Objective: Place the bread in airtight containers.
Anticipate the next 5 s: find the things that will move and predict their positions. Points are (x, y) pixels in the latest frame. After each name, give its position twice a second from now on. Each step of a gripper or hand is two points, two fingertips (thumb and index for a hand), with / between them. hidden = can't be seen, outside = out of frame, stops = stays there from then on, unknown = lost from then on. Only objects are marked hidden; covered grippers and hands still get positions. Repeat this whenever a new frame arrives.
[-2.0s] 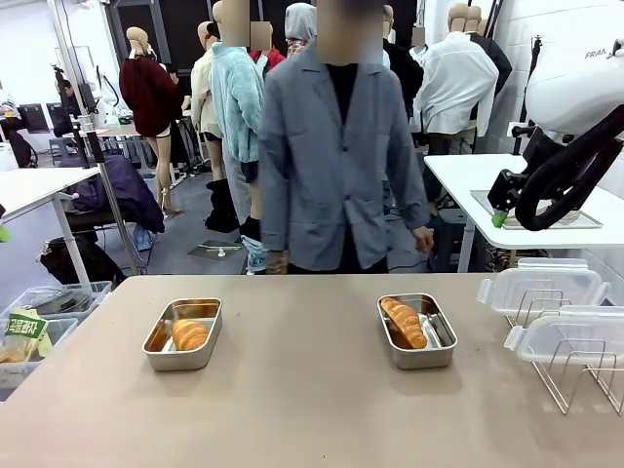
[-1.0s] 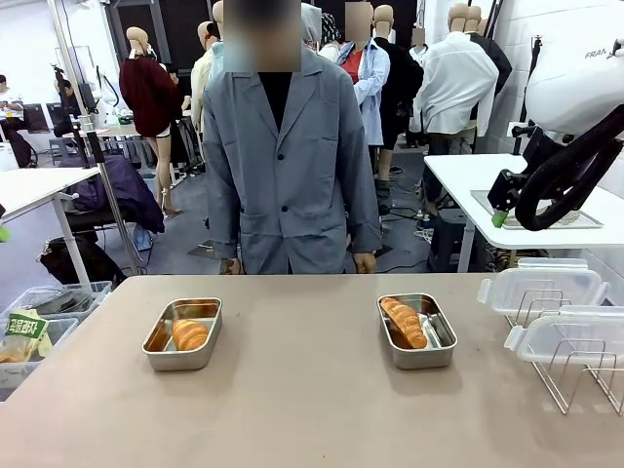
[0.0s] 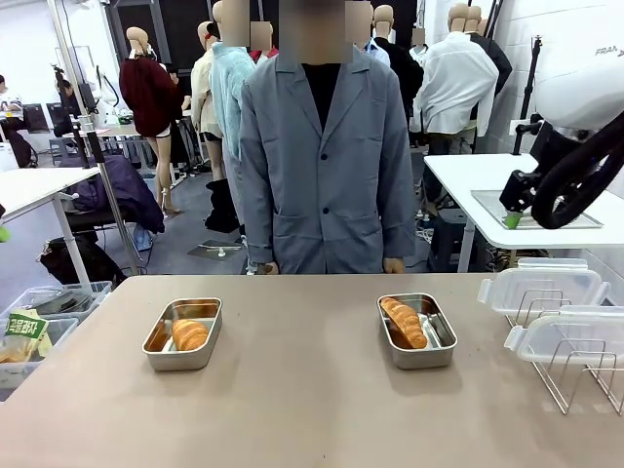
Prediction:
clear plastic snap lid: (580, 339) (580, 339) (580, 339) (580, 339) (580, 339) (580, 339) (580, 339) (580, 336) (581, 327) (555, 249) (522, 152)
robot's right gripper: (555, 222)/(511, 225) (588, 254)/(575, 273) (583, 293)/(596, 326) (576, 295)/(597, 329) (561, 302)/(584, 333) (560, 314)/(577, 343) (563, 318)/(571, 335) (563, 322)/(565, 326) (566, 311)/(568, 314) (578, 252)/(579, 256) (517, 141)/(518, 146)

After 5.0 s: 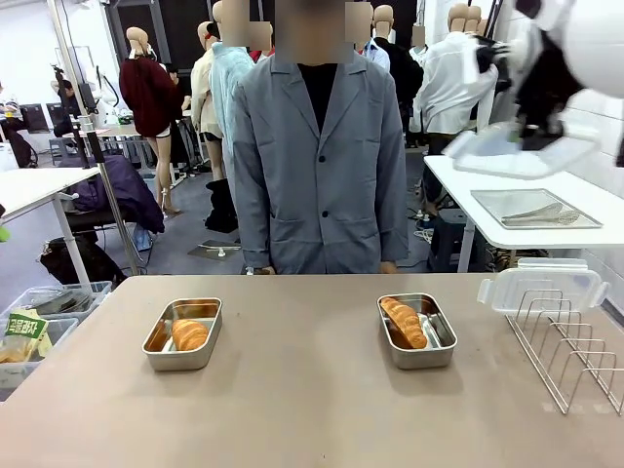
clear plastic snap lid: (522, 152) (450, 173) (449, 166) (432, 169) (431, 176) (418, 182) (350, 192) (339, 202) (344, 213) (349, 223) (392, 284)
human hand on the left: (273, 284)/(266, 294) (312, 243)/(311, 255) (398, 167)/(417, 194) (387, 169)/(408, 184) (388, 176)/(409, 185) (382, 190)/(388, 214) (326, 188)/(325, 206) (318, 197)/(315, 213) (325, 210)/(320, 226) (331, 223)/(326, 240) (370, 280)/(357, 301)
human hand on the right: (381, 279)/(388, 288) (409, 246)/(415, 260) (475, 184)/(498, 186) (464, 178)/(486, 181) (464, 184)/(485, 186) (448, 178)/(468, 179) (362, 181)/(379, 194) (349, 191)/(364, 207) (358, 202)/(372, 216) (367, 213)/(380, 226) (408, 274)/(432, 282)
robot's right gripper: (517, 141)/(518, 146) (440, 162)/(441, 166) (439, 155)/(440, 159) (415, 164)/(416, 168) (435, 160)/(440, 170) (504, 178)/(525, 195) (527, 210)/(549, 228) (552, 236)/(574, 260) stops

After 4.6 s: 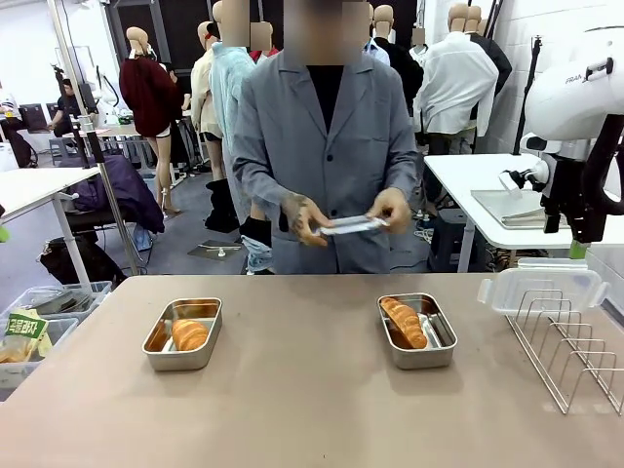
clear plastic snap lid: (350, 225) (403, 299) (413, 317) (416, 318) stops
human hand on the left: (332, 225)/(327, 243) (380, 294)/(364, 315) (388, 313)/(371, 333) (393, 314)/(375, 336) (393, 314)/(378, 338) (391, 315)/(380, 337) (390, 315)/(381, 338) (389, 316)/(382, 338) (395, 317)/(381, 333) (440, 336)/(428, 363) (380, 272)/(368, 308)
human hand on the right: (369, 215)/(381, 228) (417, 289)/(445, 296) (429, 308)/(456, 312) (432, 310)/(459, 316) (434, 309)/(459, 318) (435, 310)/(455, 320) (436, 311)/(454, 319) (437, 313)/(453, 318) (417, 287)/(453, 317) (421, 295)/(430, 305) (395, 277)/(420, 294)

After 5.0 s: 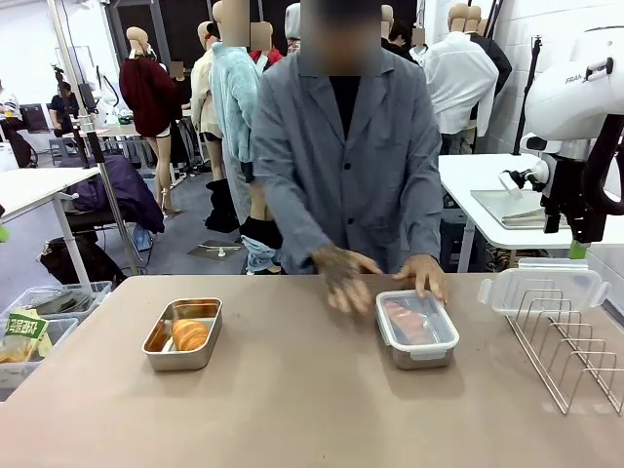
clear plastic snap lid: (545, 289) (545, 289) (545, 289) (545, 289) (545, 289) (545, 289) (544, 287) (543, 281) (535, 257) (510, 211) (485, 164)
human hand on the left: (380, 272)/(368, 308) (240, 271)/(234, 282) (247, 278)/(242, 289) (255, 279)/(249, 290) (277, 280)/(270, 291) (291, 281)/(284, 292) (294, 281)/(288, 292) (294, 281)/(287, 292) (302, 270)/(297, 282) (327, 243)/(326, 259) (352, 216)/(355, 236)
human hand on the right: (395, 277)/(420, 294) (366, 276)/(372, 285) (366, 279)/(372, 288) (379, 279)/(385, 288) (390, 280)/(397, 289) (400, 278)/(407, 287) (405, 277)/(412, 286) (405, 278)/(412, 287) (415, 267)/(420, 279) (443, 240)/(445, 259) (472, 214)/(470, 239)
robot's right gripper: (552, 234)/(574, 258) (552, 234)/(574, 258) (552, 234)/(574, 258) (550, 237)/(572, 261) (532, 256)/(551, 279) (510, 259)/(524, 283) (513, 267)/(522, 281) (519, 268)/(521, 272) (526, 247)/(528, 251) (528, 199)/(531, 203) (468, 151)/(470, 156)

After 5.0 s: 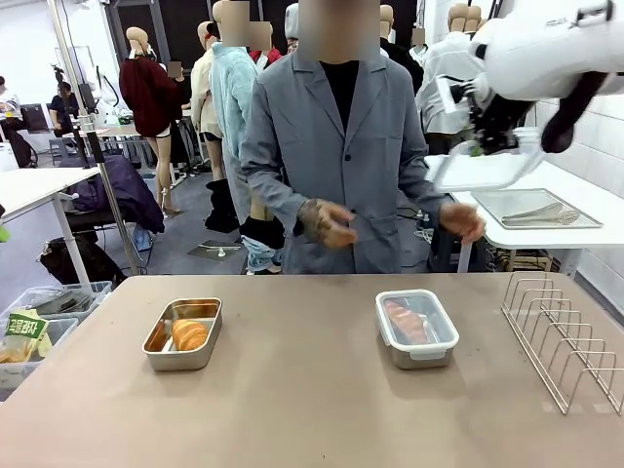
clear plastic snap lid: (485, 164) (433, 179) (416, 189) (364, 200) (292, 203) (267, 217) (241, 231) (210, 262) (185, 302) (183, 317) (182, 326)
human hand on the left: (352, 216)/(355, 236) (389, 178)/(403, 198) (377, 191)/(393, 207) (334, 191)/(341, 215) (273, 176)/(269, 196) (251, 196)/(239, 213) (229, 216)/(209, 230) (196, 252)/(170, 262) (166, 294)/(139, 301) (164, 307)/(139, 316) (163, 316)/(141, 326)
human hand on the right: (472, 214)/(470, 239) (466, 193)/(487, 199) (441, 195)/(462, 200) (389, 190)/(403, 196) (316, 184)/(321, 192) (289, 204)/(298, 213) (262, 224)/(276, 234) (232, 256)/(250, 267) (211, 292)/(232, 302) (209, 306)/(231, 315) (207, 315)/(227, 330)
robot's right gripper: (468, 151)/(470, 156) (414, 166)/(416, 170) (417, 161)/(420, 170) (498, 171)/(516, 190) (538, 205)/(568, 224) (534, 208)/(561, 227) stops

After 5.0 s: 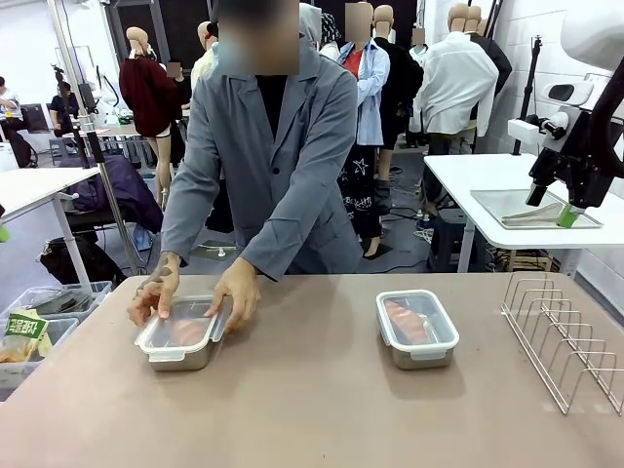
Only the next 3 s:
human hand on the left: (163, 316)/(141, 326) (163, 316)/(148, 329) (198, 291)/(182, 306) (194, 293)/(184, 306) (201, 291)/(191, 304) (227, 280)/(220, 292) (241, 278)/(236, 288)
human hand on the right: (207, 315)/(227, 330) (210, 314)/(218, 336) (172, 333)/(170, 367) (167, 338)/(172, 369) (197, 327)/(197, 360) (319, 285)/(325, 300) (362, 272)/(370, 281)

